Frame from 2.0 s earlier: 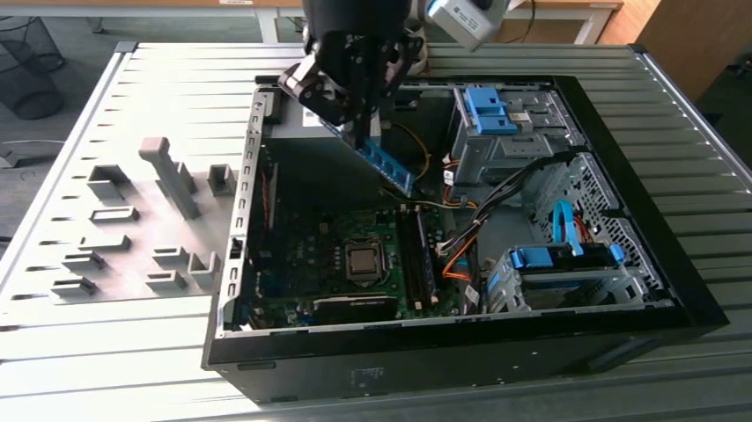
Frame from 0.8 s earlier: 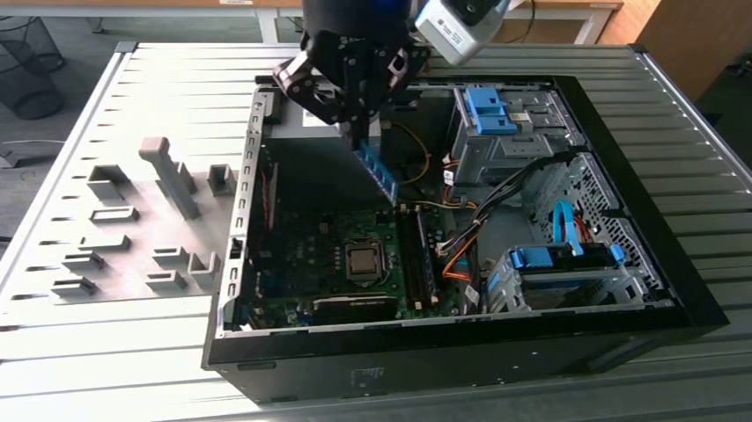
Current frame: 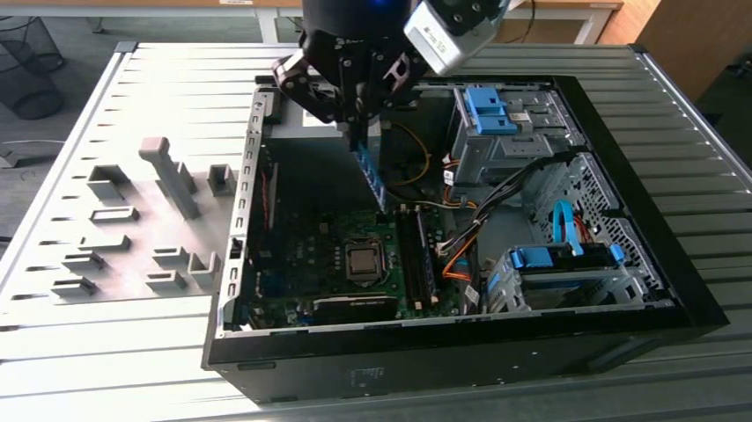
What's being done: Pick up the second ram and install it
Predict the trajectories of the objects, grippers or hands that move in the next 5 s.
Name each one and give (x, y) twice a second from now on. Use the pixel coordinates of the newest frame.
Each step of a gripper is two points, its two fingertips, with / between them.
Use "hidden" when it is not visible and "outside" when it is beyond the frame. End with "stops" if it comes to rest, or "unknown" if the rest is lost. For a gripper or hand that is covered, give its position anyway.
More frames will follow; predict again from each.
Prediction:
blue RAM stick: (361, 155) (359, 155) (358, 156) (356, 156) (356, 156) (356, 156) (356, 156) (363, 158) (373, 161) (382, 164) (391, 168)
gripper: (357, 146)/(353, 147) (357, 147)/(353, 148) (357, 148)/(353, 148) (357, 149)/(353, 149) (357, 149)/(353, 149) (357, 149)/(353, 149) (357, 149)/(353, 149) (358, 151)/(353, 151) (368, 154)/(364, 154) (382, 157)/(378, 157) (393, 161)/(389, 161)

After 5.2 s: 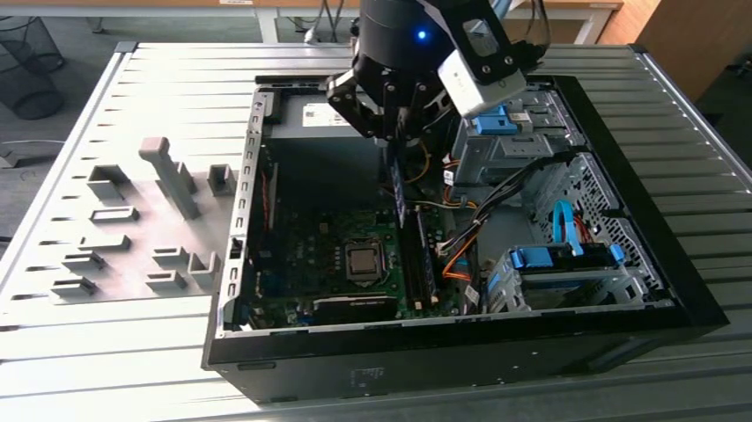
blue RAM stick: (395, 169) (396, 172) (396, 172) (396, 173) (396, 175) (399, 181) (401, 187) (401, 192) (401, 195) stops
gripper: (395, 163)/(391, 163) (396, 166)/(392, 166) (396, 166)/(392, 166) (396, 166)/(392, 166) (396, 169)/(392, 169) (398, 175)/(394, 175) (402, 181)/(398, 181) (402, 186)/(398, 186) (402, 192)/(398, 192) stops

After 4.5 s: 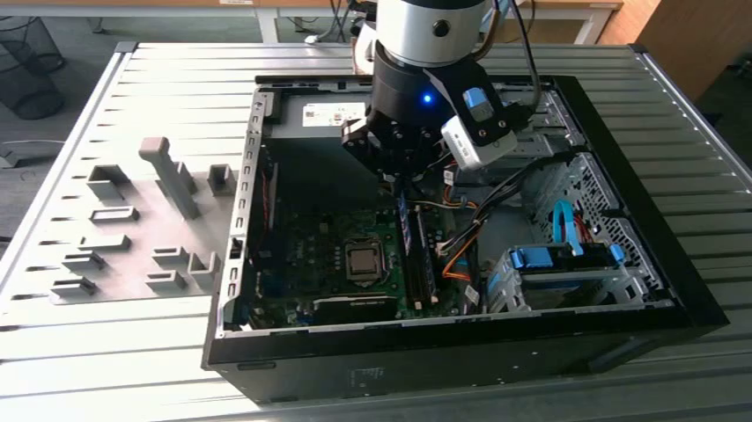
blue RAM stick: (401, 198) (401, 198) (401, 198) (402, 200) (404, 204) (404, 210) (404, 215) (405, 221) (406, 228) stops
gripper: (401, 194)/(397, 194) (401, 195)/(397, 195) (401, 195)/(397, 195) (401, 195)/(397, 195) (403, 198)/(400, 199) (404, 203)/(401, 203) (404, 209)/(400, 209) (405, 219)/(401, 219) (407, 224)/(404, 224) (407, 228)/(403, 228) (406, 230)/(403, 230)

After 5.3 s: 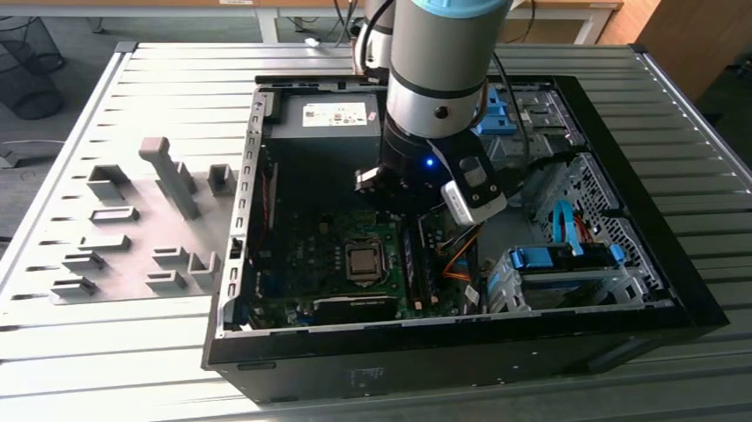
blue RAM stick: (405, 234) (406, 237) (407, 238) (407, 239) (408, 241) (409, 242) (410, 244) (411, 246) stops
gripper: (406, 230)/(403, 230) (407, 232)/(403, 232) (406, 233)/(403, 233) (406, 234)/(403, 234) (406, 234)/(403, 234) (407, 236)/(404, 236) (410, 238)/(407, 238) (412, 239)/(408, 239) (412, 243)/(409, 243) stops

